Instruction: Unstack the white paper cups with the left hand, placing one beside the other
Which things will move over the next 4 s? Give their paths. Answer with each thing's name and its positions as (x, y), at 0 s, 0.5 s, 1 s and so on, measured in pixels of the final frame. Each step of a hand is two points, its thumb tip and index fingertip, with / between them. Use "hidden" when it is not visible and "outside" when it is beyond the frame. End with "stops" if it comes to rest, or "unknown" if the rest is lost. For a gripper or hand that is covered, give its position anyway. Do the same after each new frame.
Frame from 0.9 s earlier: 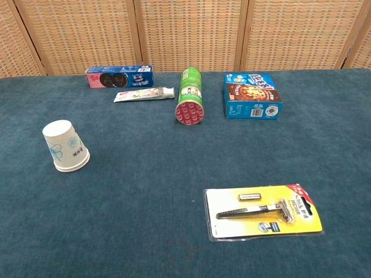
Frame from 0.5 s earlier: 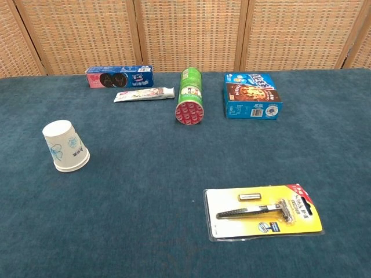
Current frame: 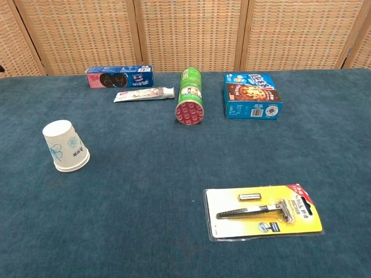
white paper cup with blue flowers: (66, 145) (66, 145) (66, 145) (66, 145) (64, 135) (56, 98) (89, 118) (106, 137) (108, 145)
left robot hand: outside (45, 141)/(66, 107) (51, 142)/(67, 116) (52, 141)/(66, 120) (50, 131)/(61, 111) (37, 93)/(50, 70) (73, 113)/(84, 91) (94, 132)/(103, 112) (85, 114)/(98, 71)

